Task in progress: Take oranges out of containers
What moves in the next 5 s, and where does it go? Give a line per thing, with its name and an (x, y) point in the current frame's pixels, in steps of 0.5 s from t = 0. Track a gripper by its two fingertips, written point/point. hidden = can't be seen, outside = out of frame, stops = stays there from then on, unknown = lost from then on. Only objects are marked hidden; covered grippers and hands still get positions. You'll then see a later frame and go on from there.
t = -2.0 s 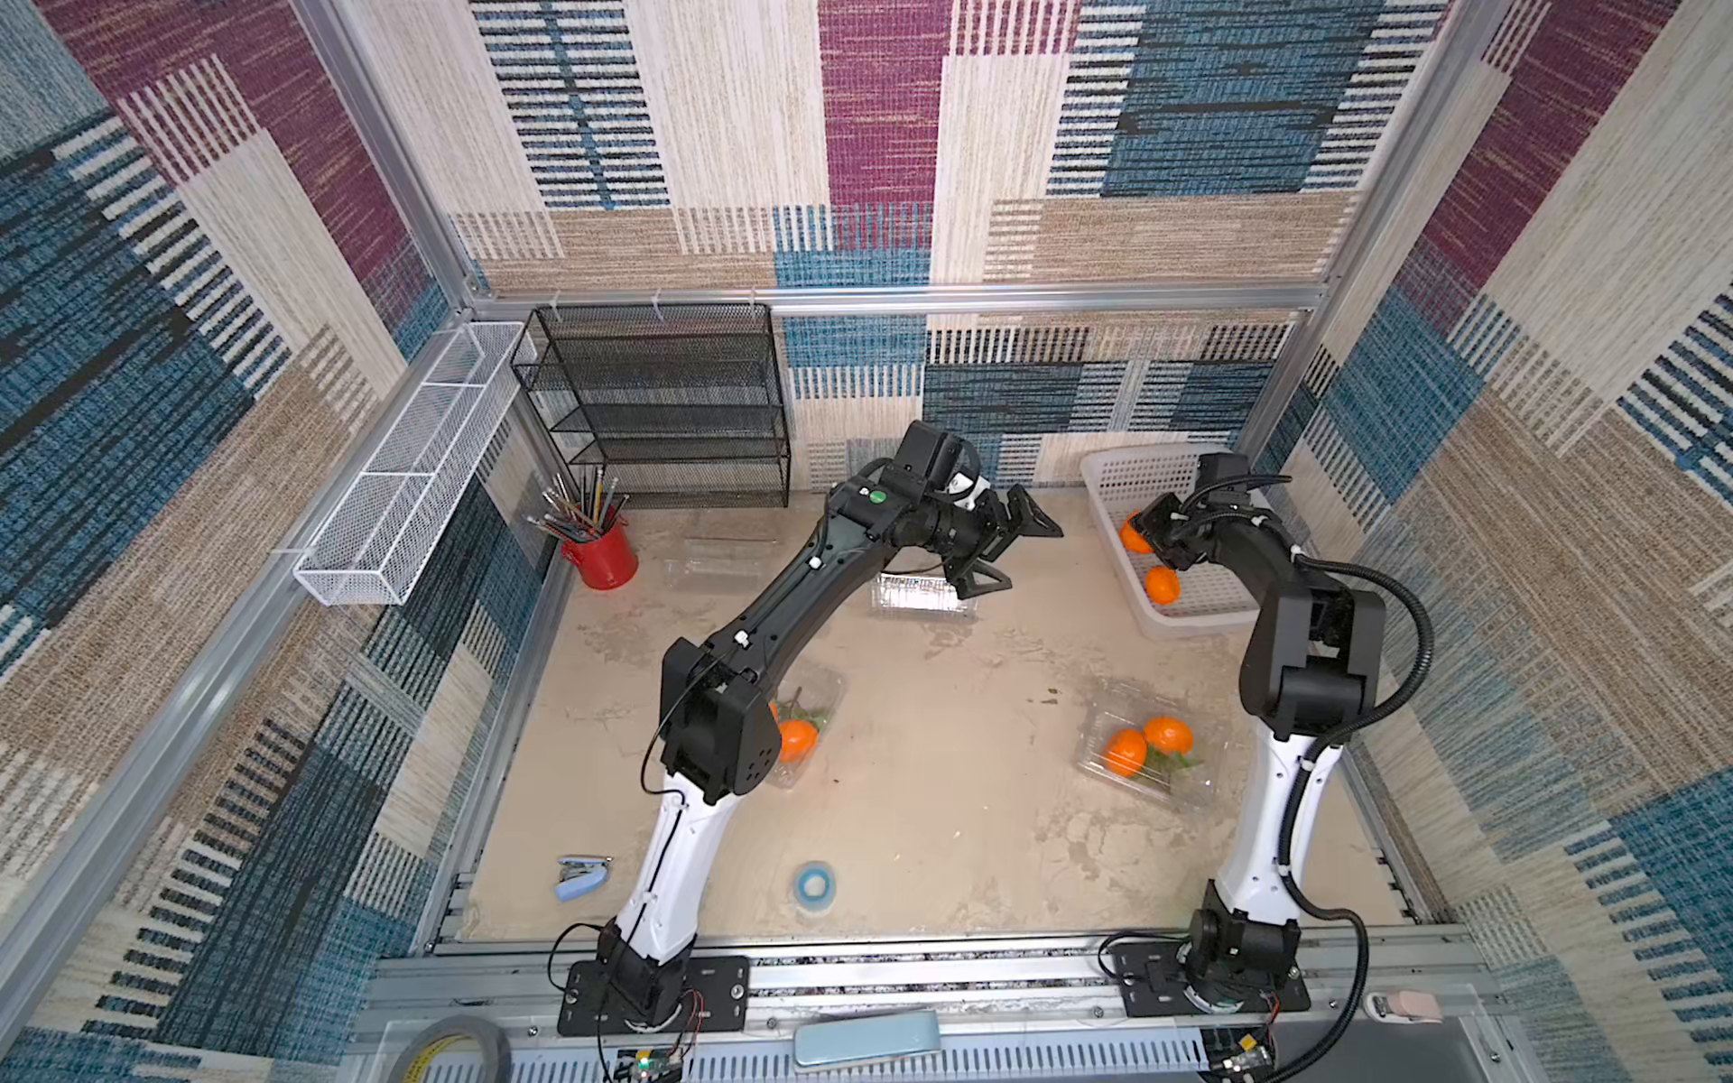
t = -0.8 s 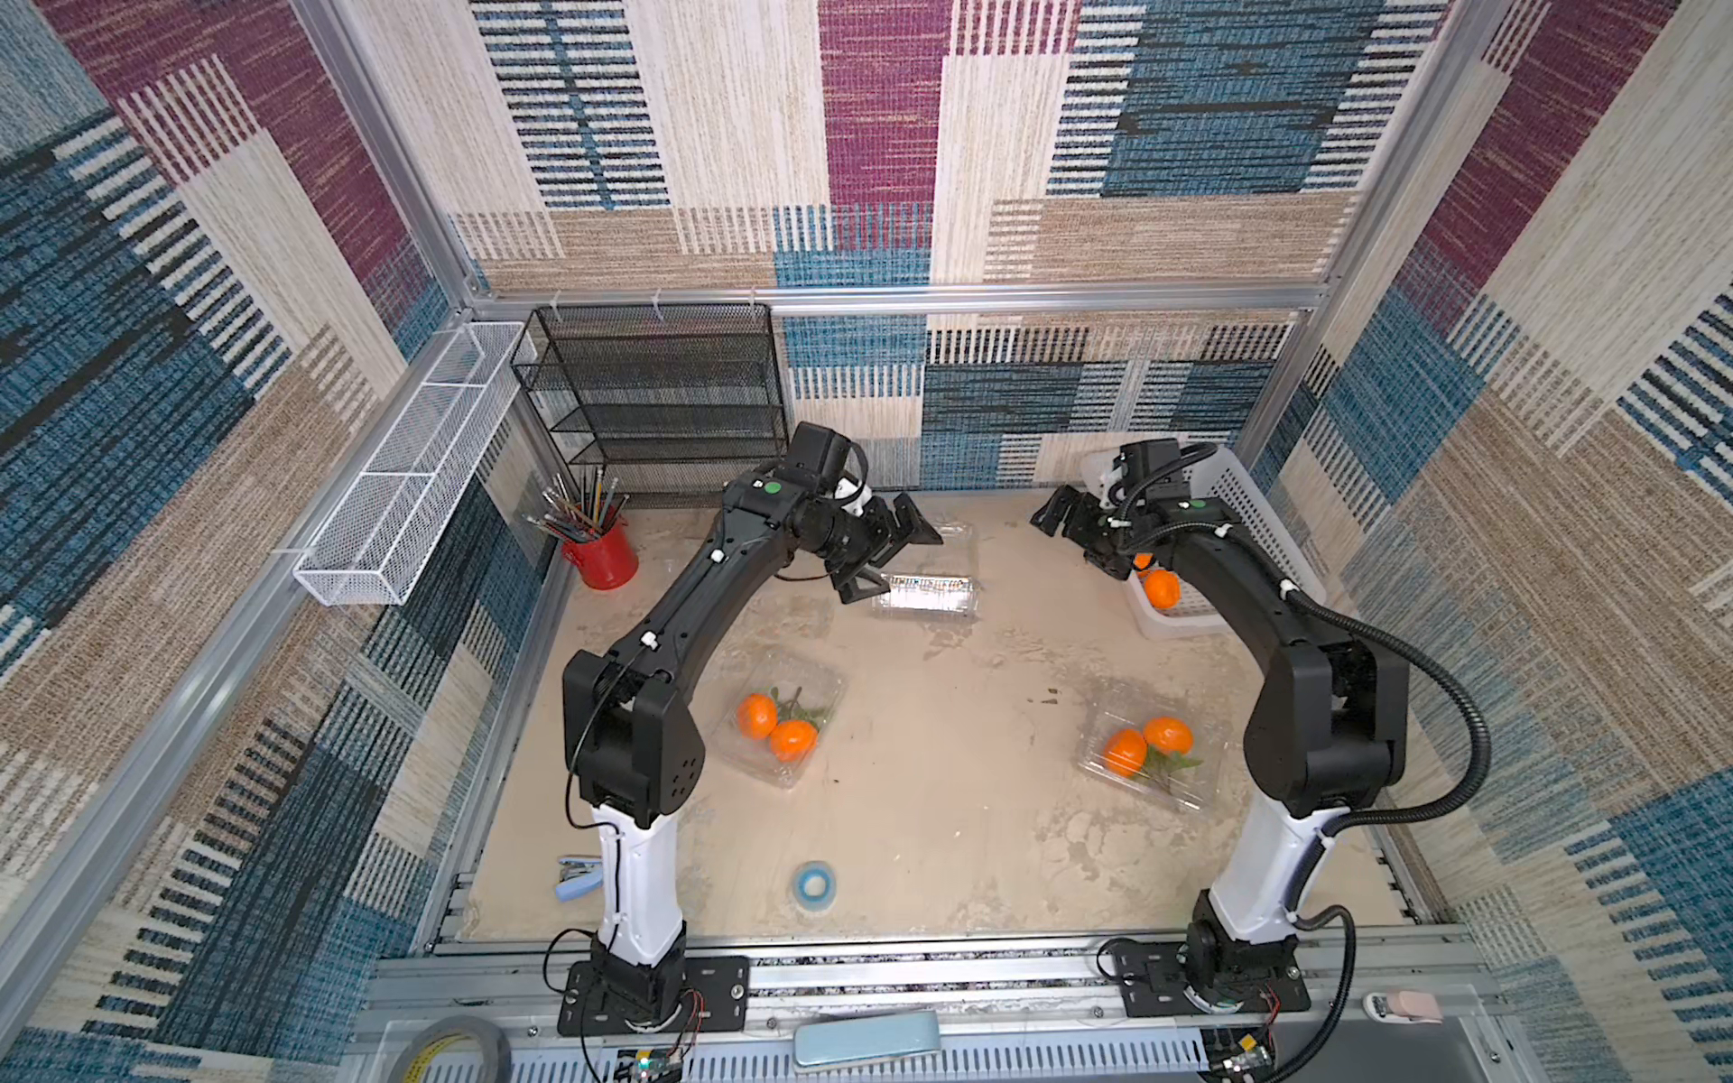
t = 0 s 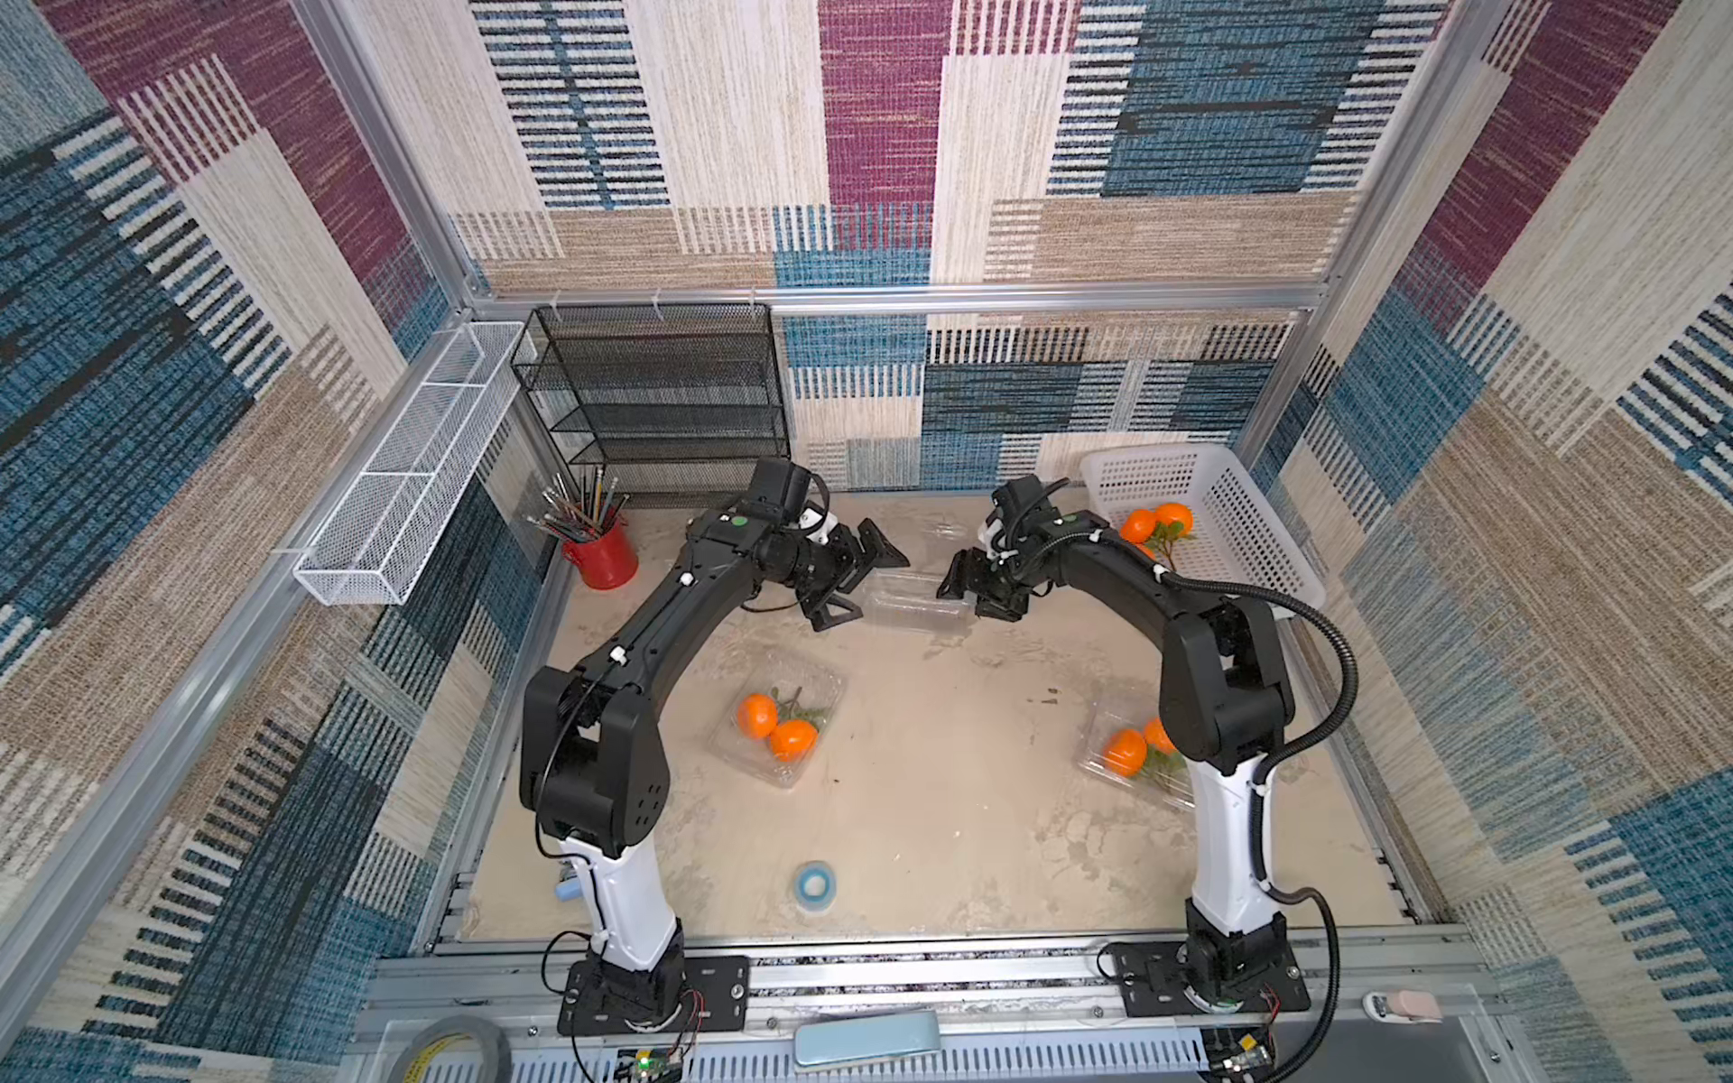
empty clear plastic clamshell: (921, 582) (914, 593) (913, 598) (908, 596) (885, 615) (875, 625) (871, 632) (869, 637) (867, 643) (866, 628) (865, 581)
robot's left gripper: (863, 611)/(908, 563) (861, 621)/(905, 572) (862, 622)/(905, 572) (861, 627)/(904, 576) (847, 604)/(888, 553) (833, 599)/(873, 547) (821, 618)/(862, 567) stops
robot's right gripper: (939, 594)/(975, 610) (944, 631)/(974, 643) (947, 631)/(974, 638) (948, 629)/(971, 634) (928, 591)/(937, 592) (917, 571)/(921, 572) (913, 561)/(938, 566) (887, 569)/(917, 574) (898, 608)/(918, 609) (918, 621)/(926, 621) (930, 579)/(935, 581)

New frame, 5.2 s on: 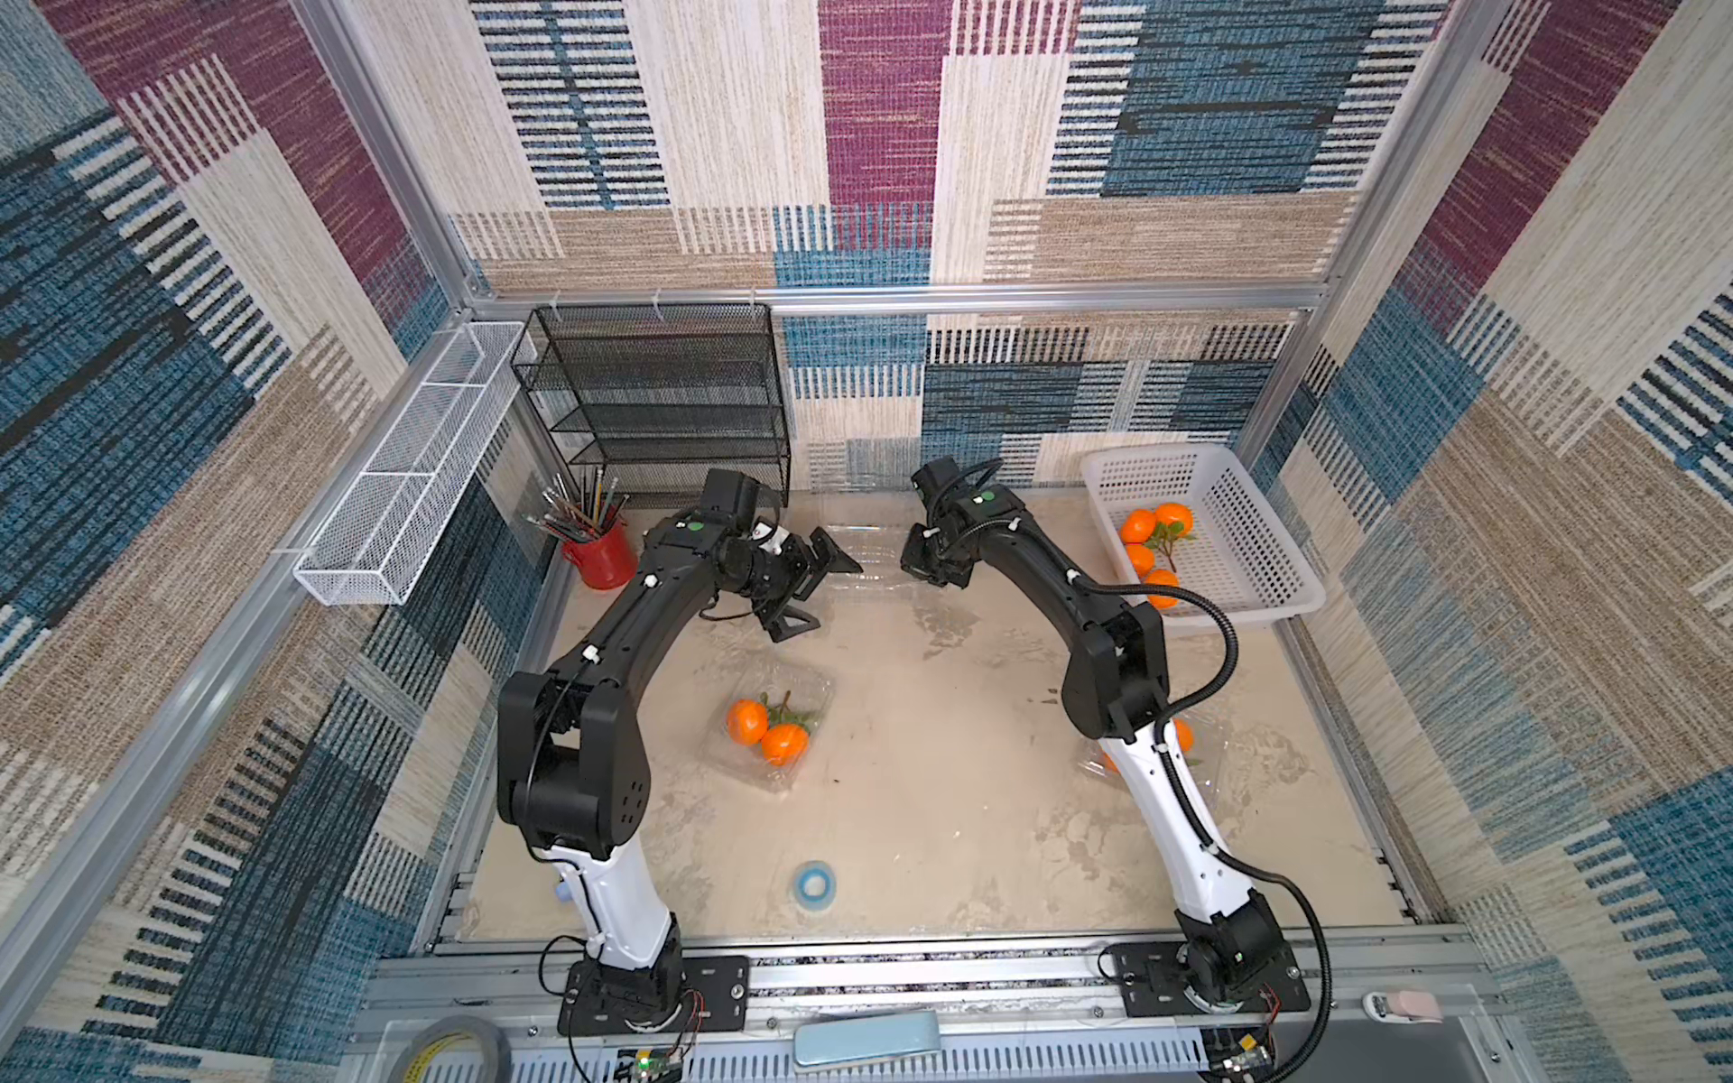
clear plastic clamshell: (1148, 750) (1148, 750) (1148, 750) (1148, 750) (1148, 750) (1148, 750) (1148, 750) (1148, 750) (1148, 750) (1138, 750) (1072, 720)
pair of oranges with leafy stem: (1148, 745) (1148, 745) (1148, 745) (1148, 745) (1148, 745) (1148, 745) (1148, 745) (1148, 745) (1148, 745) (1137, 743) (1070, 712)
robot's left gripper: (819, 622)/(859, 570) (808, 620)/(845, 566) (803, 624)/(840, 569) (804, 629)/(841, 574) (803, 631)/(840, 576) (803, 642)/(840, 586) (826, 639)/(869, 588) (920, 681)/(975, 640) (1017, 746)/(1082, 717) (1029, 768)/(1091, 737) (958, 731)/(1011, 689)
robot's right gripper: (917, 573)/(922, 575) (888, 588)/(895, 593) (874, 572)/(888, 582) (880, 565)/(889, 570) (875, 557)/(883, 562) (874, 536)/(894, 549) (889, 474)/(938, 505) (1066, 586)/(1126, 620) (1165, 674)/(1232, 716) (1163, 714)/(1220, 767) (1041, 698)/(1088, 745)

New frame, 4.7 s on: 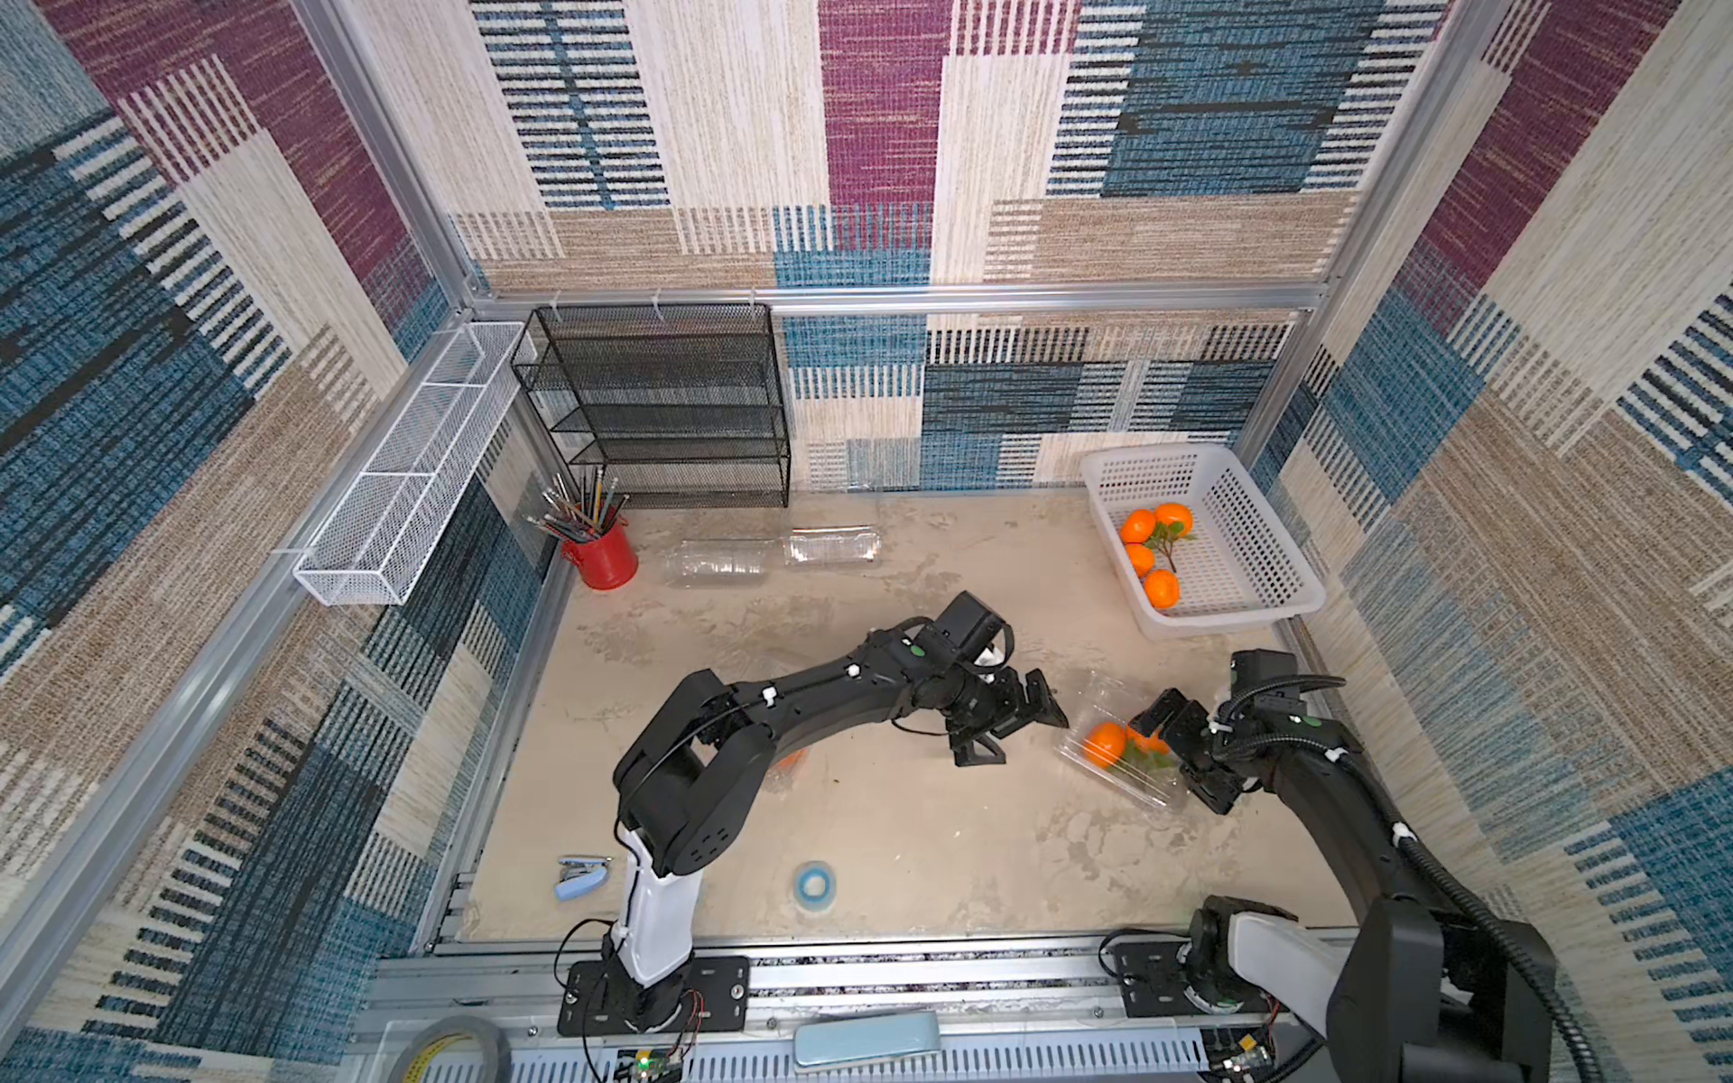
clear plastic clamshell: (1129, 750) (1023, 694) (980, 671) (973, 662) (991, 658) (994, 659) (991, 663) stops
pair of oranges with leafy stem: (1126, 742) (1020, 686) (978, 663) (971, 656) (995, 655) (999, 656) (994, 660) (979, 658) stops
robot's left gripper: (1008, 758)/(1067, 723) (915, 717)/(963, 668) (906, 696)/(950, 645) (926, 671)/(964, 619) (935, 638)/(976, 589) (900, 710)/(943, 658) (946, 711)/(982, 655) (920, 667)/(956, 613) (896, 701)/(940, 651) (911, 678)/(954, 629) (917, 668)/(960, 620)
robot's right gripper: (1132, 724)/(1182, 778) (985, 665)/(1029, 711) (989, 615)/(1045, 642) (971, 640)/(1022, 666) (1015, 610)/(1065, 642) (995, 547)/(1044, 569) (976, 594)/(1023, 618) (978, 620)/(1023, 650) (998, 625)/(1033, 659) (998, 629)/(1028, 662) (1019, 630)/(1048, 665)

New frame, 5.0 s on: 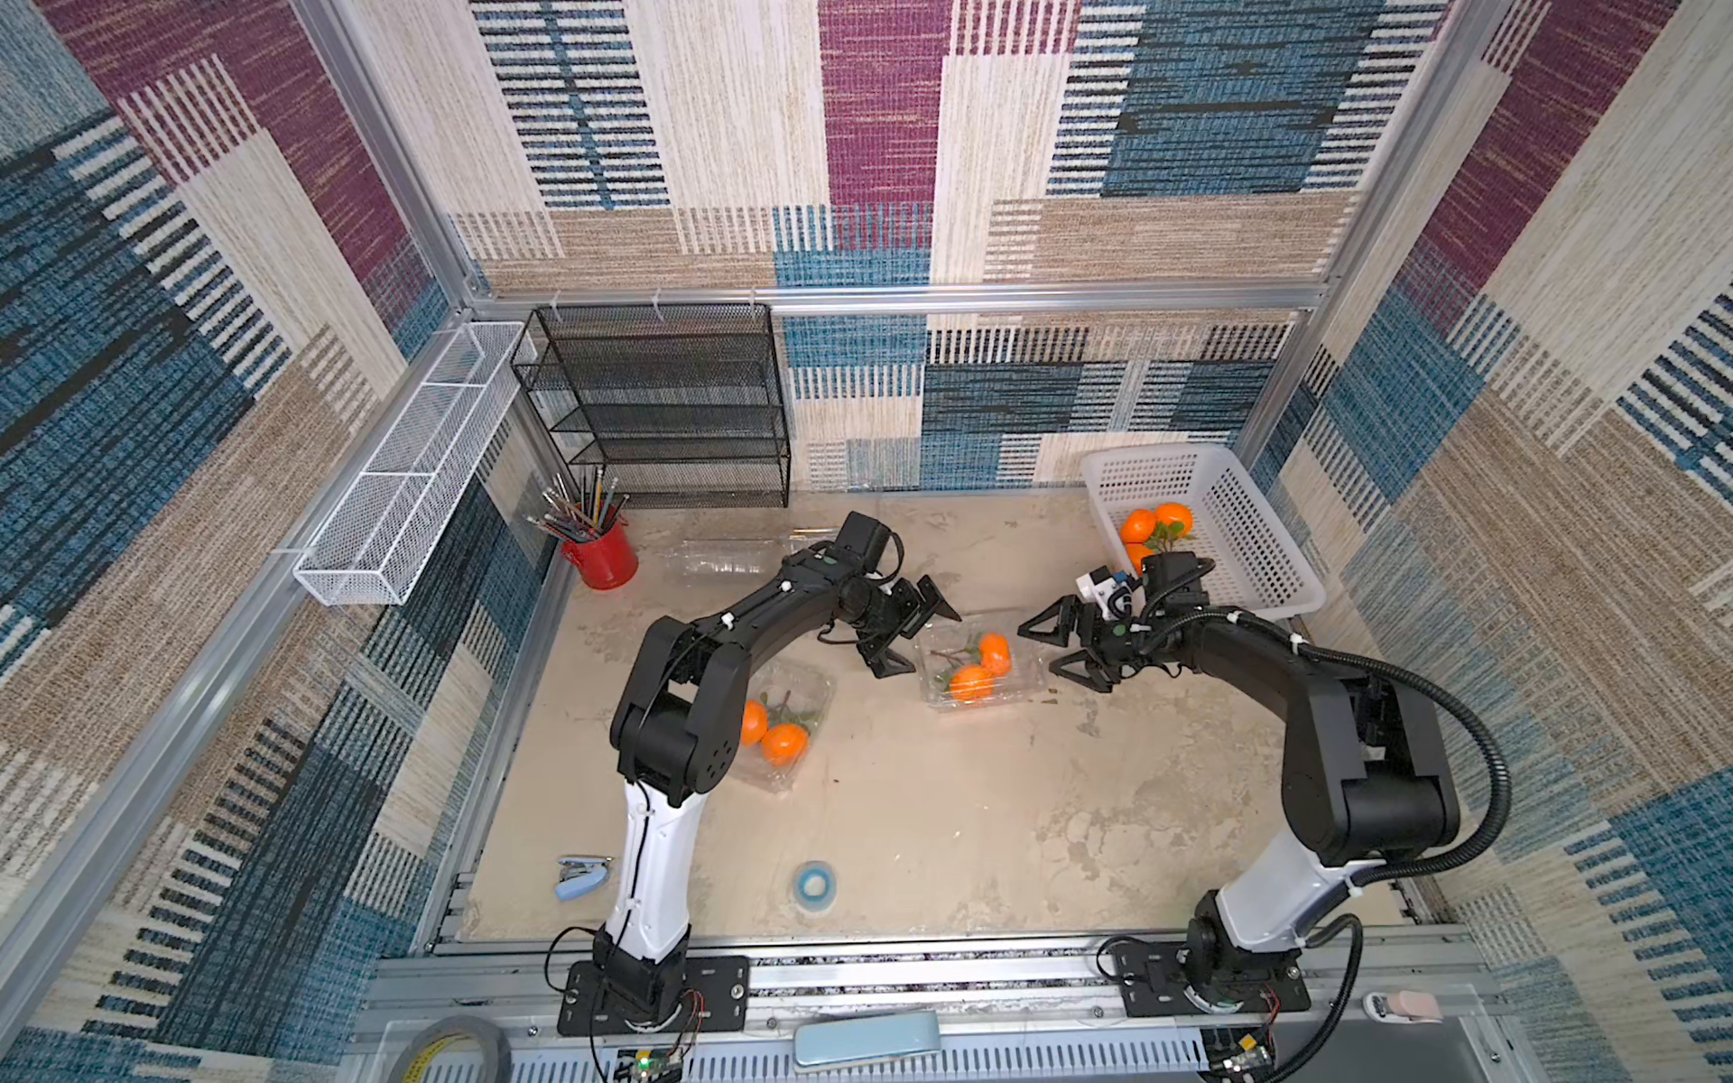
robot's left gripper: (917, 667)/(960, 619) (915, 671)/(959, 624) (917, 675)/(961, 627) (916, 678)/(960, 630) (915, 681)/(959, 634) (918, 677)/(960, 628) (921, 668)/(963, 619) (918, 657)/(964, 611) (905, 641)/(957, 598) (880, 662)/(933, 618) (907, 694)/(942, 646)
robot's right gripper: (1020, 631)/(1048, 666) (1016, 620)/(1038, 651) (1019, 616)/(1041, 648) (1012, 614)/(1036, 645) (1000, 614)/(1022, 642) (996, 628)/(1012, 658) (995, 631)/(1006, 668) (999, 640)/(1003, 670) (1001, 638)/(1002, 658) (1005, 638)/(1005, 650) (1012, 626)/(1011, 636)

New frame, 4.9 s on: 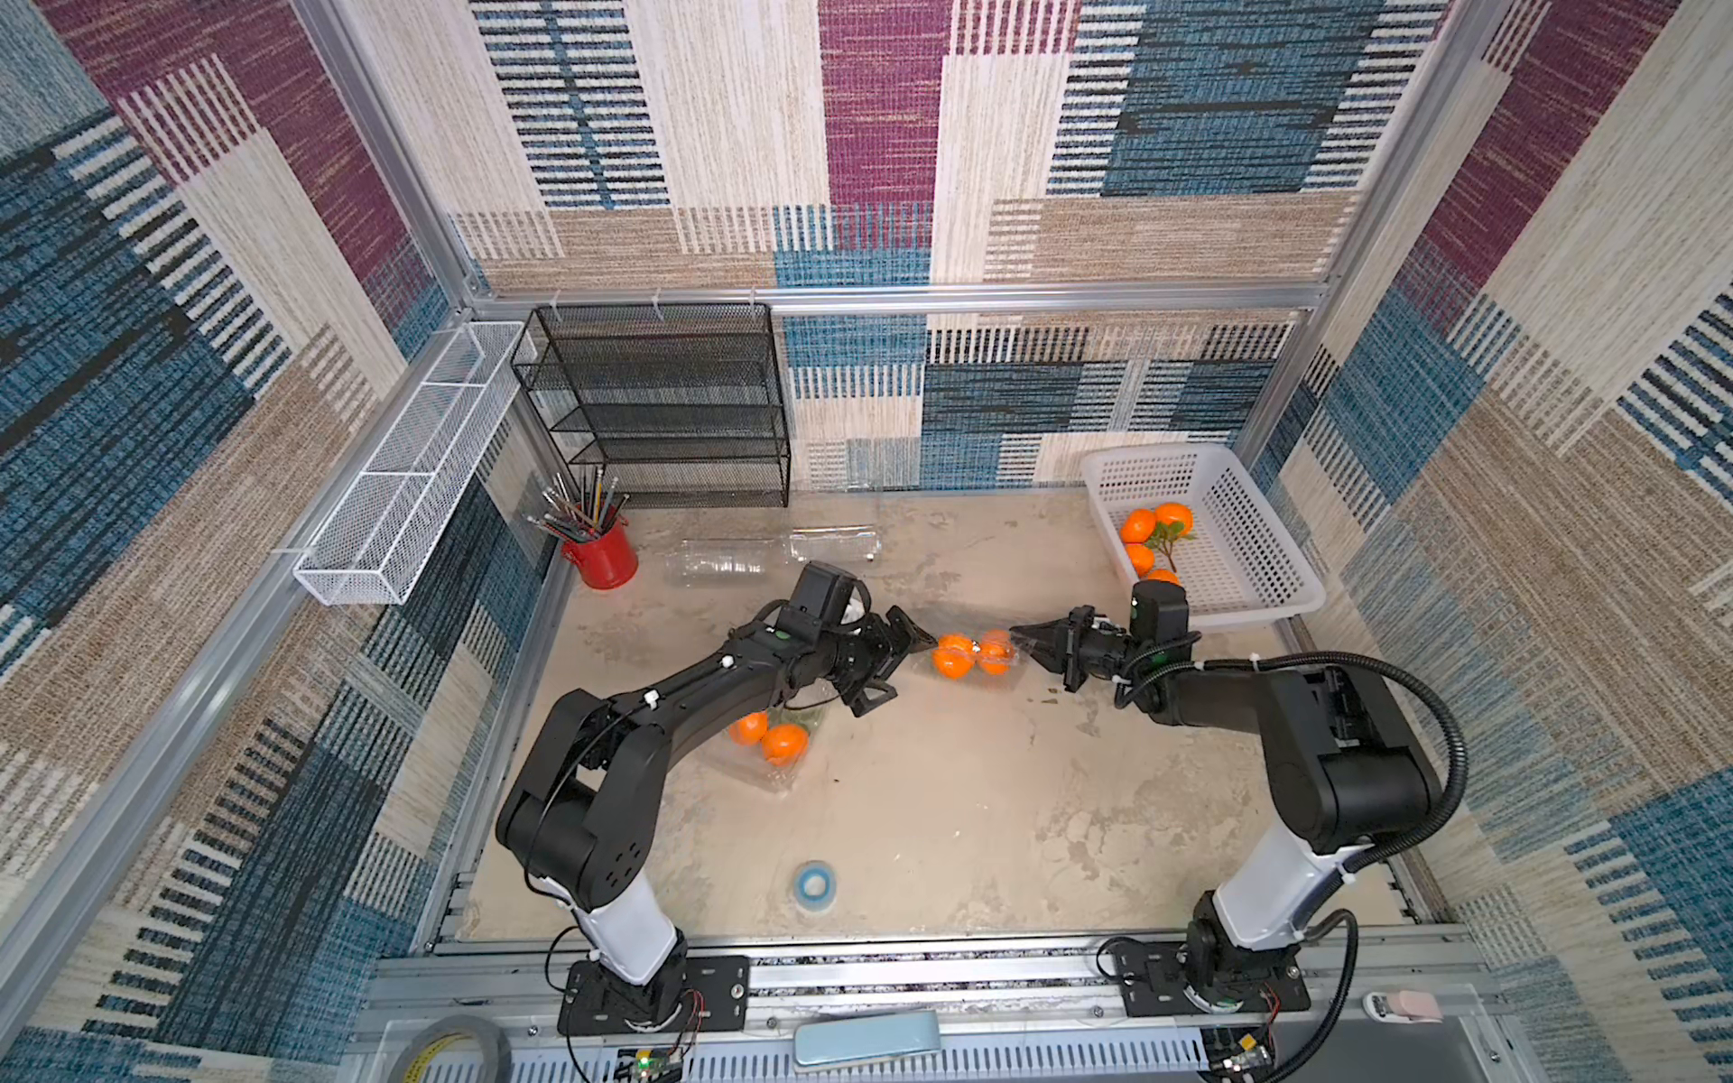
clear plastic clamshell: (972, 653) (967, 642) (964, 643) (960, 644) (956, 643) (948, 638) (942, 636) stops
pair of oranges with leafy stem: (975, 653) (967, 639) (964, 641) (960, 643) (956, 646) (948, 645) (942, 648) stops
robot's left gripper: (896, 692)/(935, 644) (934, 701)/(965, 653) (930, 699)/(958, 649) (931, 699)/(958, 649) (929, 703)/(955, 653) (928, 711)/(956, 662) (919, 728)/(948, 682) stops
robot's right gripper: (1012, 630)/(1011, 640) (1004, 617)/(1002, 627) (1001, 625)/(1000, 634) (996, 632)/(996, 641) (993, 642)/(993, 651) (974, 637)/(973, 648) (973, 616)/(971, 629) (973, 608)/(970, 620) (971, 593)/(968, 606) (968, 560)/(958, 596) (954, 540)/(948, 600)

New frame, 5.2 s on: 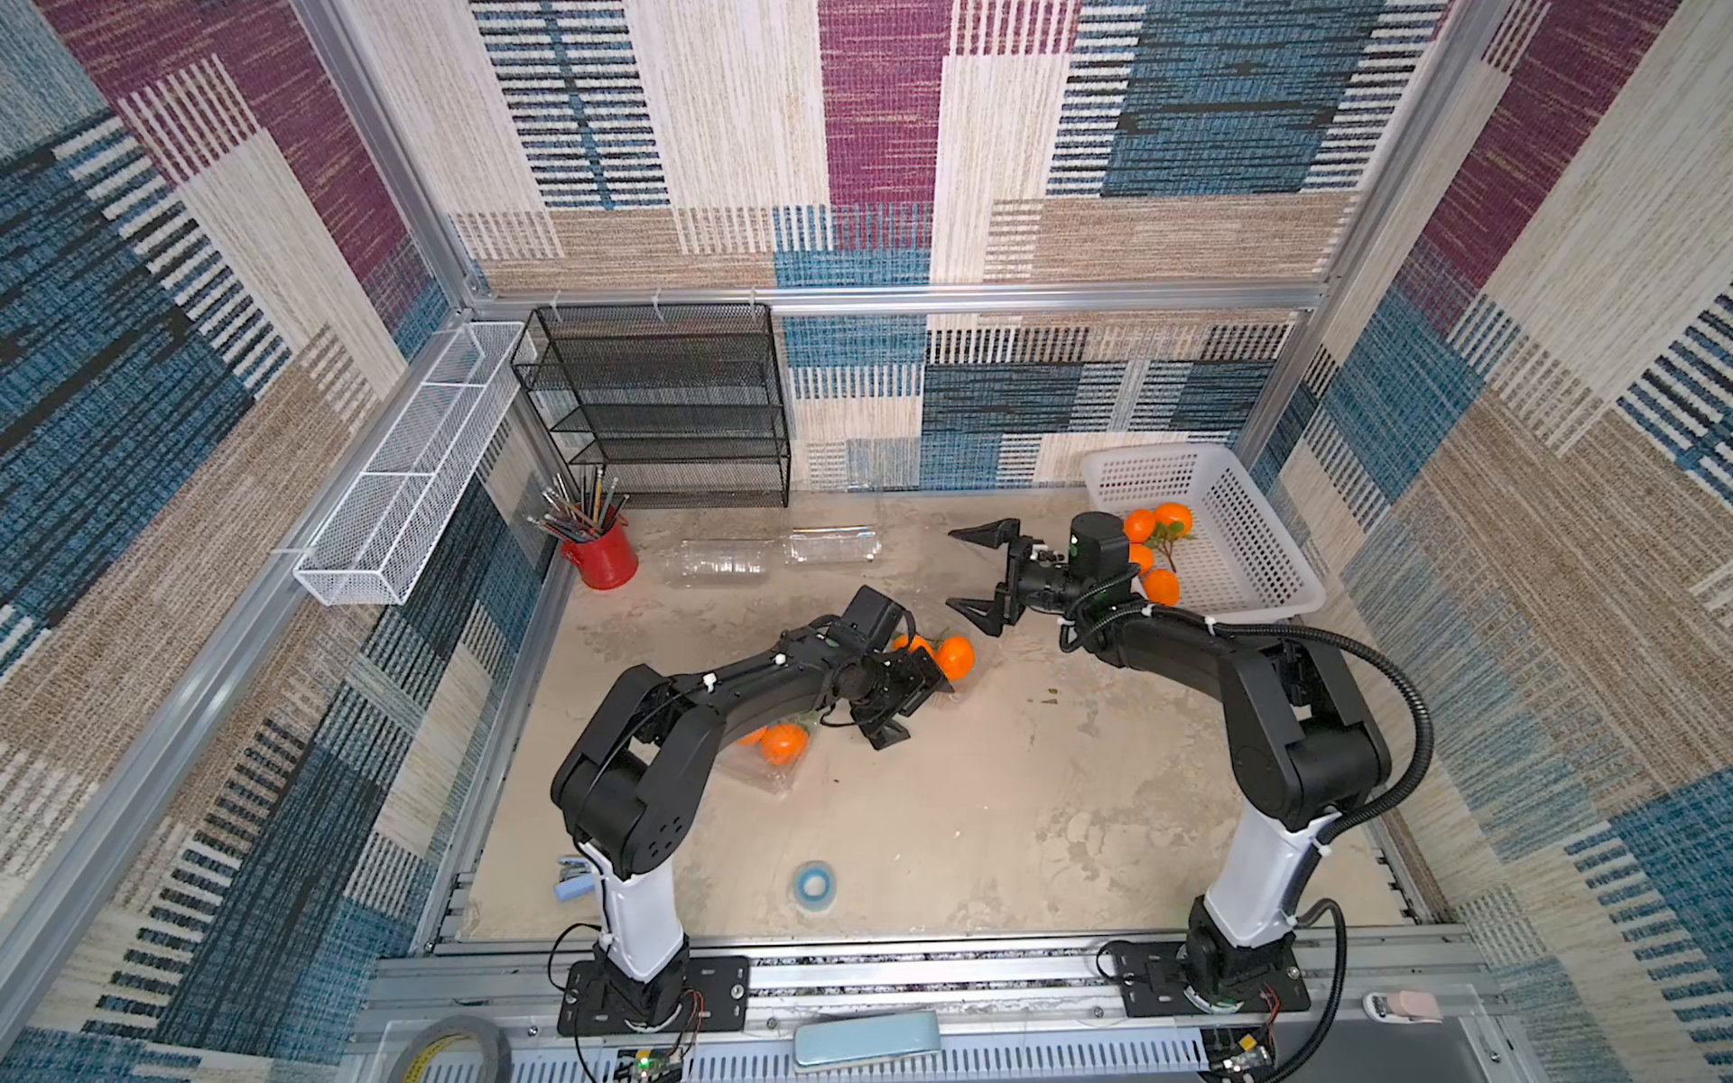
pair of oranges with leafy stem: (934, 655) (929, 663) (926, 663) (924, 666) (936, 679) (942, 685) (938, 668) (948, 630) (1000, 571) (1073, 508) (1143, 533)
robot's left gripper: (910, 733)/(952, 691) (891, 705)/(938, 660) (878, 675)/(920, 624) (885, 672)/(924, 621) (881, 686)/(917, 633) (878, 696)/(912, 642) (881, 680)/(914, 626) (884, 650)/(917, 595) (899, 612)/(934, 557) (956, 586)/(996, 534) (1025, 593)/(1070, 545)
robot's right gripper: (950, 535)/(947, 599) (946, 528)/(959, 584) (920, 584)/(962, 617) (914, 636)/(964, 651) (924, 663)/(972, 672) (932, 664)/(972, 670) (931, 635)/(970, 642) (944, 609)/(981, 618) (977, 531)/(1010, 547) (1078, 478)/(1106, 502) (1179, 523)/(1203, 553)

